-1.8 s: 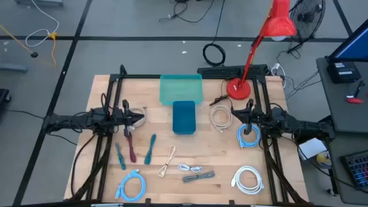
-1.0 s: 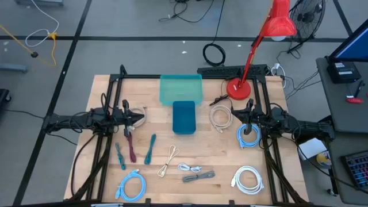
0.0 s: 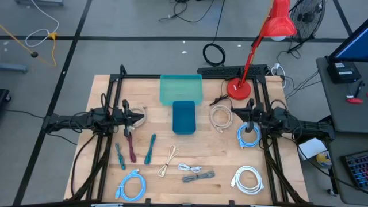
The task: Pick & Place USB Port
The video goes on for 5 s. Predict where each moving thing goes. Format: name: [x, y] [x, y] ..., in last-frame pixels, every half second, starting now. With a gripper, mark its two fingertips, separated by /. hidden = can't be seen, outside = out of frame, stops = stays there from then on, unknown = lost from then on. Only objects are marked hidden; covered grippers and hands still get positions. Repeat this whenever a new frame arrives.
robot's left gripper: [145, 116]/[145, 117] [145, 116]/[145, 117] [144, 114]/[145, 115] [112, 82]/[111, 82] [103, 81]/[103, 82] [128, 84]/[131, 90] [129, 116]/[134, 121] [119, 142]/[125, 147] [108, 161]/[116, 163] [117, 161]/[125, 161] [115, 158]/[124, 157]
robot's right gripper: [233, 109]/[233, 109] [245, 92]/[245, 92] [245, 91]/[245, 91] [250, 87]/[250, 87] [255, 82]/[252, 80] [219, 93]/[221, 88] [209, 105]/[212, 101] [209, 106]/[212, 101] [209, 103]/[212, 98] [209, 108]/[211, 103] [209, 114]/[210, 108]

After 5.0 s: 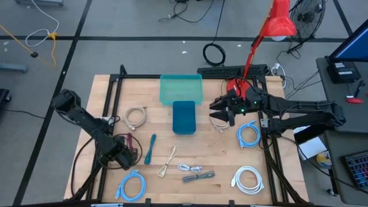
thin teal bundled cable: [120, 156] [121, 157] [133, 148] [160, 126] [178, 114] [179, 117] [178, 118] [178, 119] [180, 120] stops
robot's left gripper: [115, 158]/[124, 157] [120, 156]/[123, 156] [122, 156]/[122, 156] [163, 124]/[163, 124] [186, 119]/[187, 119] [181, 117]/[181, 117] [179, 116]/[180, 116] [182, 121]/[183, 121] [181, 120]/[183, 120] [183, 110]/[187, 111] [173, 133]/[175, 134]
robot's right gripper: [209, 114]/[210, 108] [210, 119]/[209, 112] [210, 120]/[209, 113] stops

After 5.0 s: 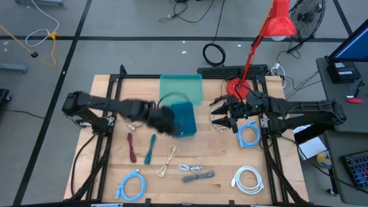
teal bundled cable: [150, 149] [150, 149] [150, 149] [150, 149] [155, 146] [165, 136] [181, 116] [181, 118] [180, 119] stops
robot's left gripper: [173, 133]/[175, 134] [146, 152]/[150, 152] [145, 148]/[154, 149] [148, 145]/[155, 146] [149, 151]/[153, 152] [171, 132]/[172, 132] [182, 115]/[182, 115] [176, 120]/[177, 120] [180, 120]/[181, 120] [181, 124]/[182, 124] [180, 120]/[181, 120]

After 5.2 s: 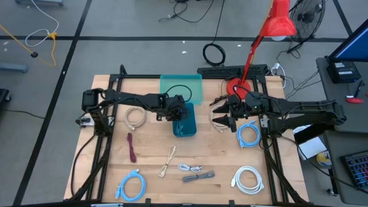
light blue coiled cable: [248, 135] [248, 135] [248, 135] [248, 135] [248, 135] [248, 135] [248, 135] [248, 135] [248, 135] [244, 138] [239, 131]
robot's left gripper: [180, 119]/[181, 119] [179, 120]/[182, 120] [187, 114]/[191, 115] [179, 100]/[182, 103] [162, 99]/[165, 103] [166, 99]/[168, 103] stops
robot's right gripper: [212, 119]/[213, 112] [212, 119]/[213, 112] [212, 119]/[213, 112] [212, 110]/[214, 104] [235, 116]/[243, 114] [243, 128]/[247, 120] [244, 131]/[246, 123] [245, 131]/[247, 122] [242, 132]/[245, 124] [249, 131]/[250, 129] [248, 127]/[248, 126]

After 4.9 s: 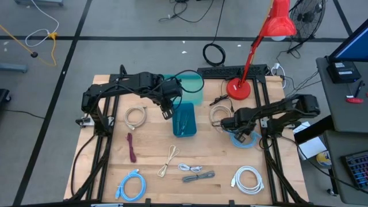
light blue coiled cable: [243, 136] [220, 114] [201, 97] [194, 81] [193, 74] [193, 76] [187, 78] [185, 78] [181, 81] [179, 89] [181, 96]
robot's left gripper: [168, 100]/[170, 105] [167, 97]/[170, 101] [144, 76]/[146, 77] [160, 86]/[160, 87] [182, 78]/[185, 79] [180, 78]/[185, 80] [179, 77]/[184, 79] [182, 79]/[184, 80] [172, 83]/[173, 82] [177, 89]/[177, 88] [178, 93]/[177, 92]
robot's right gripper: [249, 129]/[250, 128] [226, 108]/[227, 107] [208, 91]/[209, 91] [201, 77]/[202, 77] [200, 72]/[201, 72] [201, 74]/[201, 73] [194, 75]/[195, 74] [194, 74]/[195, 73] [191, 86]/[194, 82] [194, 95]/[197, 90] [197, 95]/[200, 92]

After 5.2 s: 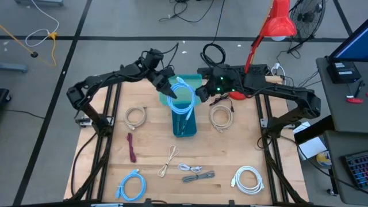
light blue coiled cable: [181, 98] [179, 102] [174, 100] [177, 96] [180, 95] [181, 93] [186, 89] [189, 82] stops
robot's left gripper: [175, 98]/[175, 97] [174, 101]/[173, 101] [176, 98]/[176, 98] [178, 95]/[178, 94] [179, 95]/[179, 94] [172, 87]/[172, 87] [155, 83]/[158, 85] [169, 72]/[176, 79] [178, 70]/[186, 78] [174, 67]/[183, 75] [179, 71]/[182, 74]
robot's right gripper: [193, 93]/[196, 91] [191, 96]/[193, 94] [185, 98]/[186, 97] [184, 97]/[184, 96] [185, 93]/[187, 93] [188, 92]/[189, 92] [191, 88]/[192, 87] [193, 82]/[194, 82] stops

